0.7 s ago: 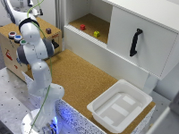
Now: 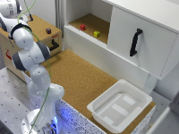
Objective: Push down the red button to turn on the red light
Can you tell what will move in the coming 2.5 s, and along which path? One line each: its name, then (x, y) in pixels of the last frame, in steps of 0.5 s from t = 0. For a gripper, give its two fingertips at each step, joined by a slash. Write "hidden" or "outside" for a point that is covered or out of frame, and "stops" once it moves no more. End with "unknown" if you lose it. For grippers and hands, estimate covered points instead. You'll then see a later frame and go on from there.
gripper: (17, 24)/(5, 26) (12, 25)/(1, 27) (13, 24)/(6, 26) (10, 26)/(9, 26) (11, 29)/(11, 29) (10, 27)/(10, 27)

